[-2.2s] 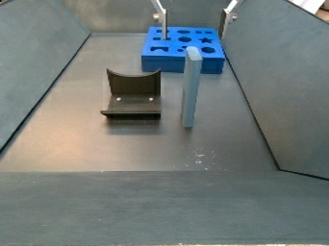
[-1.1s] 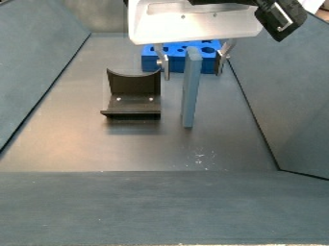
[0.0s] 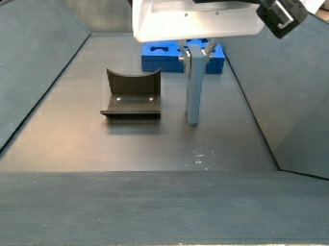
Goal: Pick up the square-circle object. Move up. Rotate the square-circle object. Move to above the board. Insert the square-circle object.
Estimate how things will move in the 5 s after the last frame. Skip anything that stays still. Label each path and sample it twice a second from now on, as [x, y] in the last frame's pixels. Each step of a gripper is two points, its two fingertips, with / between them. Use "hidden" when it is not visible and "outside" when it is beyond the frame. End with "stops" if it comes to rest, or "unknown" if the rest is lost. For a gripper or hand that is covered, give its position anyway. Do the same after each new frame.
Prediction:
light blue square-circle peg: [195, 84] [197, 64] [210, 30] [214, 16] [213, 26] [210, 52] [206, 70] stops
gripper: [185, 74]/[204, 72] [187, 53]/[207, 51] [201, 15]/[221, 14] outside [205, 7]/[226, 7] [200, 42]/[219, 42] [190, 61]/[222, 60] [187, 42]/[229, 42] [190, 21]/[235, 24] [192, 21]/[235, 28] [196, 19]/[232, 30]

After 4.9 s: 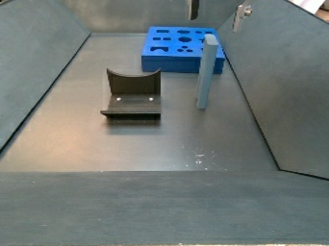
light blue square-circle peg: [207, 71] [207, 71] [207, 71] [207, 71] [207, 71] [199, 58] [191, 27] [186, 6] [185, 0] hidden hidden
gripper: [195, 19]/[233, 30] [200, 18]/[227, 32] [206, 17]/[220, 33] [208, 25]/[217, 42] [205, 49]/[212, 68] [198, 41]/[201, 48] [190, 7]/[193, 13] outside outside outside outside

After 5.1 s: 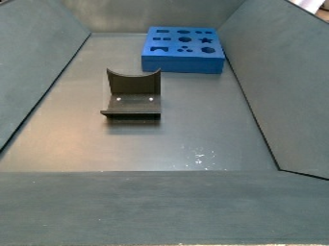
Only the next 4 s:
light blue square-circle peg: hidden hidden hidden hidden [205, 1] [206, 4] [207, 5] [208, 7] [208, 11]
gripper: outside outside outside outside outside outside outside outside [203, 7]/[215, 7]

